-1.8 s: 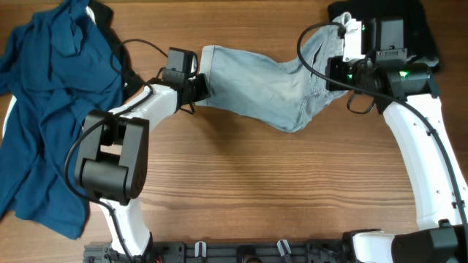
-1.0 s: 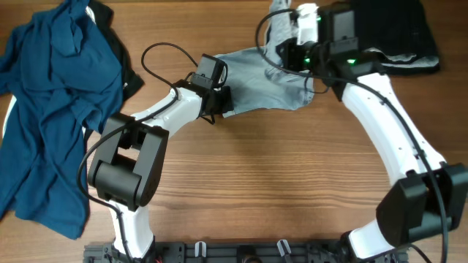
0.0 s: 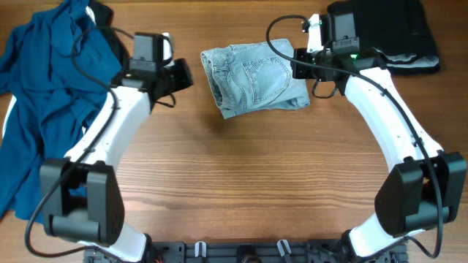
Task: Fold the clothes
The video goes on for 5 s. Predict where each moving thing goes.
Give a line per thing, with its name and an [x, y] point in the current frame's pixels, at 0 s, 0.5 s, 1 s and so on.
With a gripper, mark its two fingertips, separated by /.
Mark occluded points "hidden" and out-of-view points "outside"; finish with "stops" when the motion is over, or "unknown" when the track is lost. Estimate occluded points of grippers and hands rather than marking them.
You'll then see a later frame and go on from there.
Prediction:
light blue denim shorts: [256, 79] [259, 80] [261, 84] [261, 84] [278, 69] [321, 30] [385, 34] [387, 39] stops
robot's left gripper: [186, 75]/[190, 74] [219, 96]/[226, 94] [199, 83]/[218, 79] [196, 96]/[218, 91] [196, 96]/[218, 91] [196, 97]/[218, 91] [203, 102]/[225, 97] [199, 103]/[228, 98] [163, 124]/[193, 111] [153, 141]/[184, 125] [143, 142]/[177, 131]
robot's right gripper: [292, 63]/[297, 63] [290, 98]/[296, 99] [296, 80]/[320, 84] [303, 80]/[330, 82] [286, 88]/[303, 91] [310, 50]/[310, 50] [412, 31]/[422, 42] [427, 52]/[454, 80] [352, 69]/[387, 83] [325, 76]/[362, 82] [333, 120]/[372, 123]

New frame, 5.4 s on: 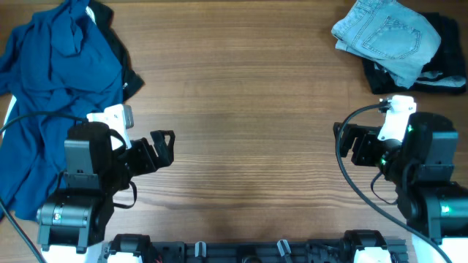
robot's left gripper: [136, 143]/[172, 135] [136, 143]/[172, 135] [136, 143]/[172, 135] [136, 143]/[172, 135] [136, 143]/[172, 135] [136, 143]/[172, 135] [136, 143]/[172, 135] [122, 146]/[159, 137] [123, 143]/[158, 140] [120, 143]/[154, 137] [120, 143]/[154, 137]
robot's right gripper: [336, 126]/[376, 129] [338, 120]/[381, 118] [333, 150]/[374, 145] [327, 137]/[369, 128] stops

